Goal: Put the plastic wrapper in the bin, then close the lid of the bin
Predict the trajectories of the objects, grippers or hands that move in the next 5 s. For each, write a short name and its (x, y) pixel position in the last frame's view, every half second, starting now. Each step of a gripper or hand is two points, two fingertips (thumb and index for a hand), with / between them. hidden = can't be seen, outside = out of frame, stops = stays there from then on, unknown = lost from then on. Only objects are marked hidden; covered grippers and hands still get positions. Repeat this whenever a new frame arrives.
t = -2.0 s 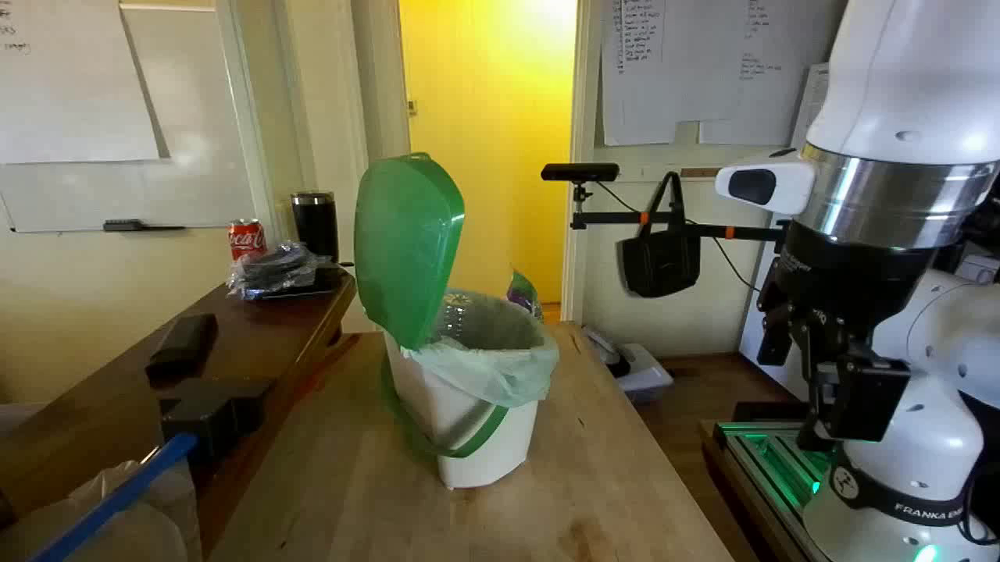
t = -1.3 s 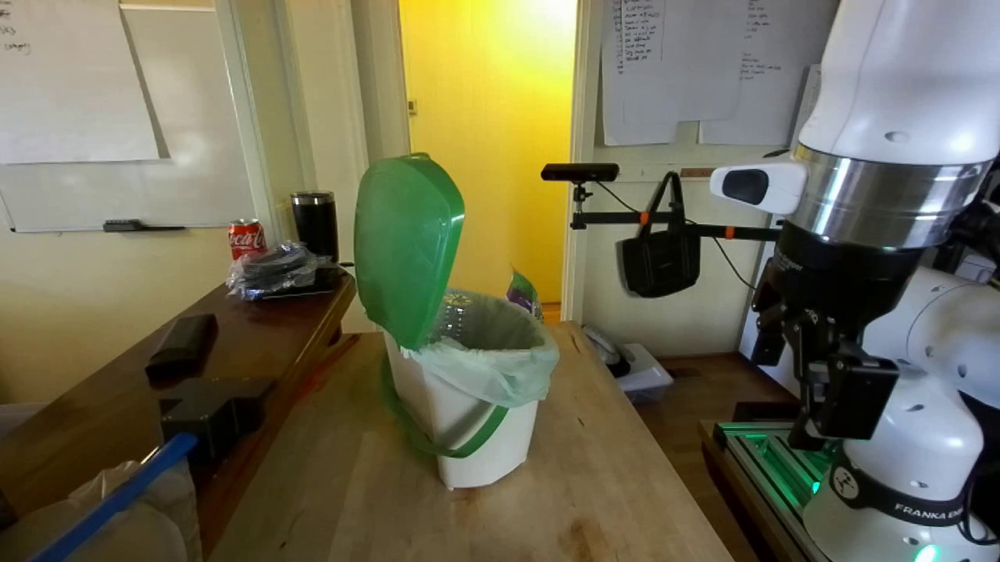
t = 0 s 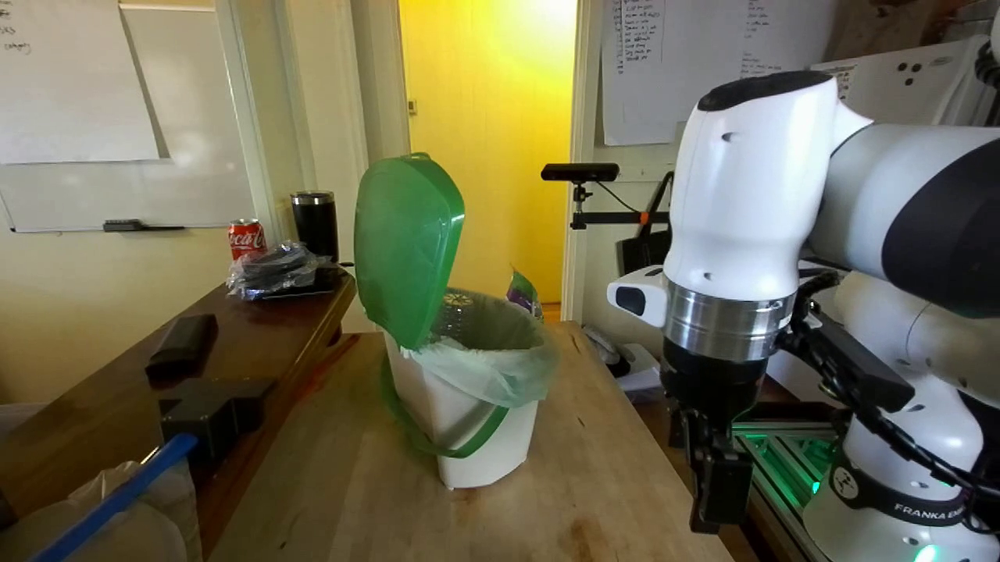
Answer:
gripper: (678, 450)/(702, 527) (677, 456)/(701, 534) (678, 457)/(702, 535) (684, 477)/(709, 558) (665, 509)/outside (656, 538)/outside outside outside outside outside outside

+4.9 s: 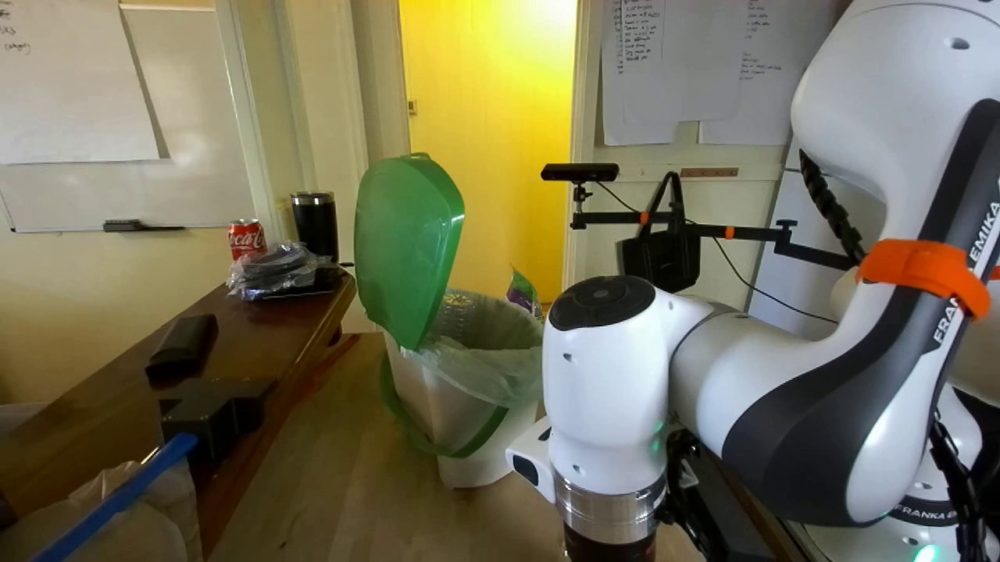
clear plastic wrapper: hidden hidden (602, 535) (609, 436) (581, 380) (551, 326) (520, 273) (493, 286) (478, 303) hidden hidden
gripper: outside outside (613, 550)/(613, 550) (603, 443)/(604, 443) (583, 327)/(583, 327) (552, 282)/(551, 282) (514, 276)/(514, 276) (484, 283)/(484, 283) (469, 292)/(461, 293) (476, 287)/(450, 291) (483, 286)/(451, 294)

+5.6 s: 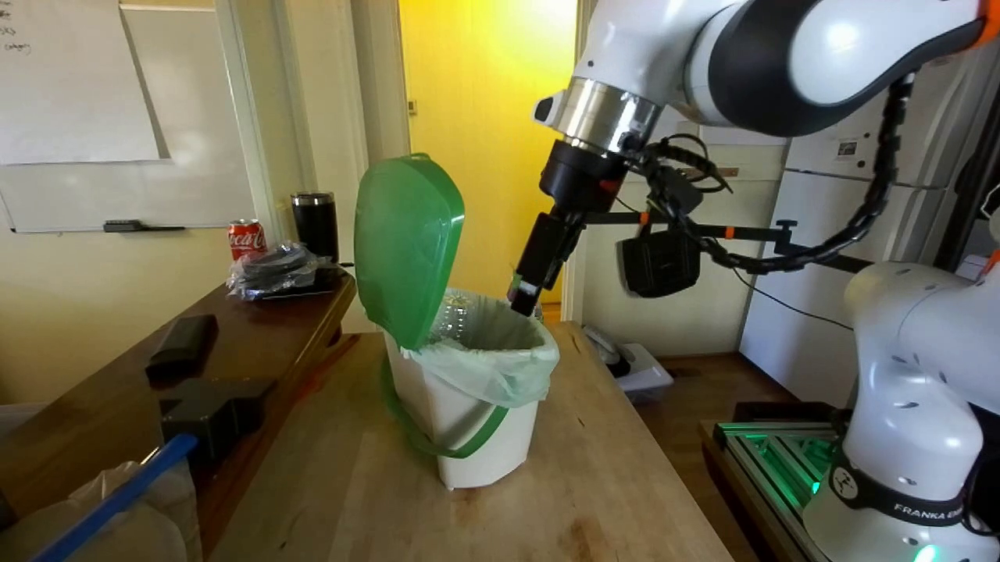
green bin lid: (408, 247) (408, 247) (408, 247) (408, 247) (408, 247) (408, 247) (409, 248) (416, 250) (436, 250) (445, 248) (458, 272)
gripper: (540, 289)/(519, 312) (552, 257)/(540, 282) (533, 224)/(511, 249) (508, 195)/(476, 217) (475, 187)/(437, 204) (456, 183)/(413, 197) (468, 190)/(424, 205) (493, 189)/(446, 204) (532, 185)/(484, 204) (549, 183)/(500, 202) (552, 181)/(506, 197)

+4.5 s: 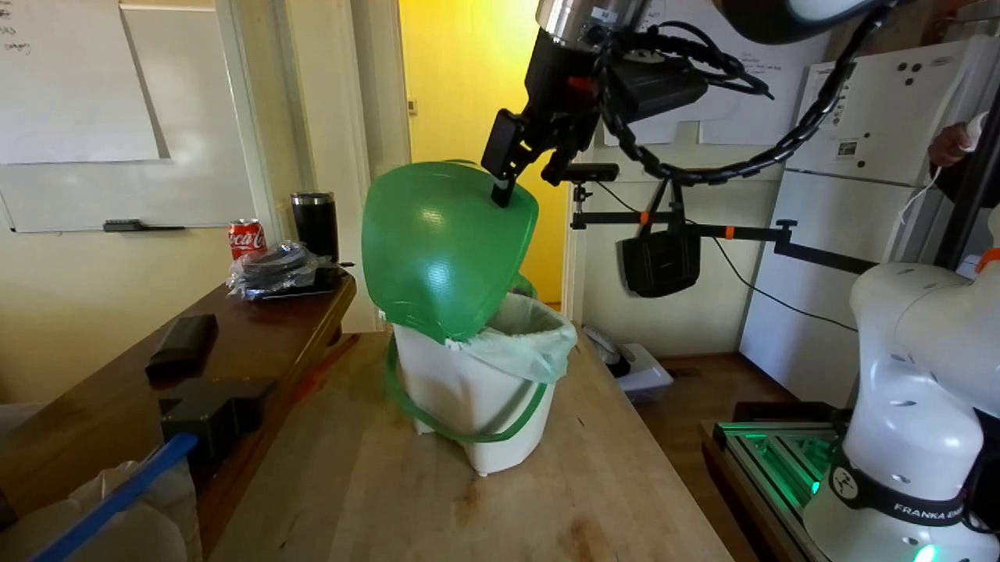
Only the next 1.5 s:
green bin lid: (445, 248) (459, 274) (473, 299) (475, 303)
human hand: (964, 126)/(961, 148) (957, 135)/(958, 157) stops
gripper: (549, 183)/(500, 202) (552, 181)/(507, 197) (560, 195)/(516, 211) (562, 206)/(524, 221)

